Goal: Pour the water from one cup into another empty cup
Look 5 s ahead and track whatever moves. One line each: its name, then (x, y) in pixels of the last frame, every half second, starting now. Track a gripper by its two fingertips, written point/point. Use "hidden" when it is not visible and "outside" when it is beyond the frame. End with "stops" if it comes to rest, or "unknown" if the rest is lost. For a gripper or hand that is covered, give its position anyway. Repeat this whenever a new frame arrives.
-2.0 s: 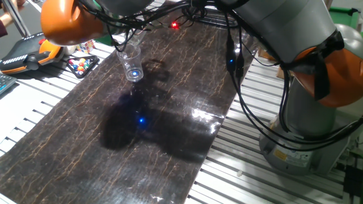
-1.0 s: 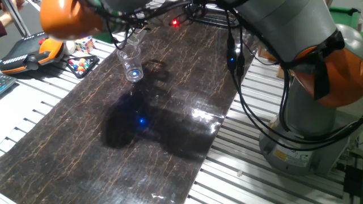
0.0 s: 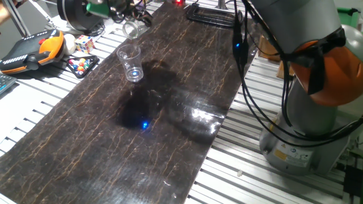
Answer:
clear plastic cup: (134, 29) (136, 28) (136, 29) (137, 30) (138, 30) (137, 30) (136, 31) (134, 34) (130, 42) (127, 49) (127, 49)
gripper: (134, 19)/(149, 24) (134, 22)/(150, 26) (134, 26)/(150, 31) (135, 30)/(151, 34) (135, 30)/(151, 33) (135, 29)/(151, 34) (135, 30)/(150, 34) (131, 35)/(146, 40) (125, 43)/(141, 48) (125, 48)/(141, 53) (125, 47)/(141, 53)

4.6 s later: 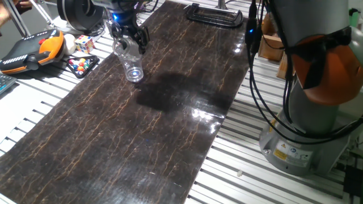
clear plastic cup: (127, 49) (127, 49) (120, 53) (113, 65) (109, 78) (110, 85) (112, 88) (111, 87) (111, 87) (109, 93) (102, 102)
gripper: (125, 48)/(141, 53) (125, 47)/(141, 53) (120, 51)/(136, 56) (112, 62)/(128, 68) (108, 74)/(124, 80) (108, 80)/(125, 87) (110, 84)/(126, 91) (110, 84)/(125, 91) (110, 85)/(125, 90) (108, 91)/(123, 97) (102, 97)/(117, 104)

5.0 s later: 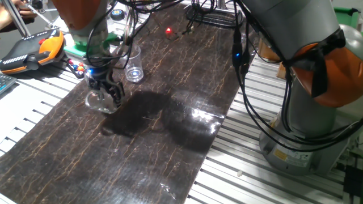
clear plastic cup: (102, 102) (100, 105) (99, 108) (98, 110) stops
gripper: (102, 97)/(117, 104) (100, 102)/(113, 109) (99, 104)/(111, 112) (99, 107)/(111, 115) (99, 108)/(112, 116) stops

